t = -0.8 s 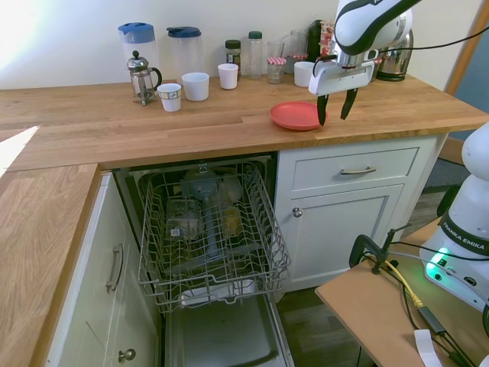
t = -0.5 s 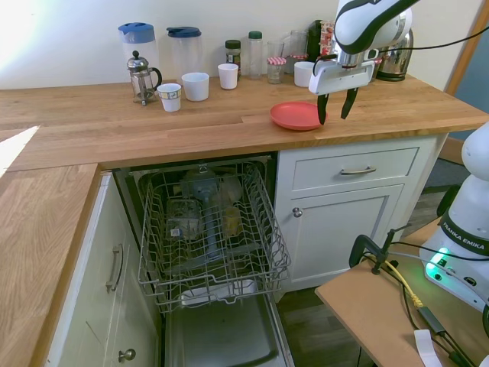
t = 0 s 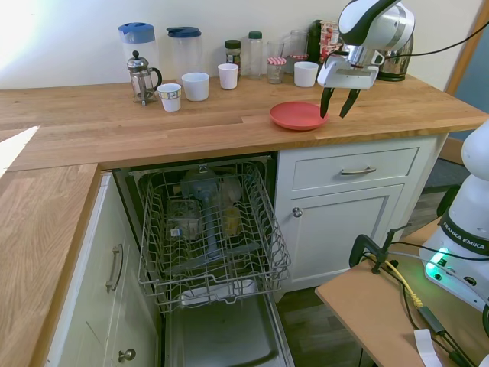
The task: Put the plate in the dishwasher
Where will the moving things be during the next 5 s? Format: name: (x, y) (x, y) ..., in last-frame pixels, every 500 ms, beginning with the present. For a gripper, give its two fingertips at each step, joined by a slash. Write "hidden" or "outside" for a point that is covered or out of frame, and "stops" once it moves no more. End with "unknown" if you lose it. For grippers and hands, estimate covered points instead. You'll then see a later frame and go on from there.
red plate: (299, 115) (299, 115) (298, 115) (296, 115) (296, 115) (294, 115) (284, 113) (265, 119) (231, 142) (196, 164) (196, 178)
robot gripper: (322, 118)/(342, 118) (314, 115)/(332, 118) (307, 113)/(325, 117) (306, 113)/(323, 117) (313, 117)/(324, 119) (317, 120)/(321, 121) (307, 111)/(309, 111) (287, 110)/(289, 109) (251, 122)/(253, 120) (214, 134)/(216, 132) (203, 158)/(205, 156)

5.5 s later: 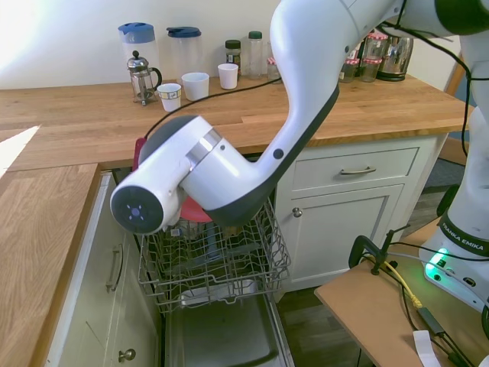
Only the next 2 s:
red plate: (198, 190) (198, 211) (199, 232) (193, 240) (187, 248)
robot gripper: (195, 182)/(197, 180) (189, 204)/(191, 201) (183, 226)/(185, 223) (173, 233)/(175, 229) (163, 239)/(165, 235)

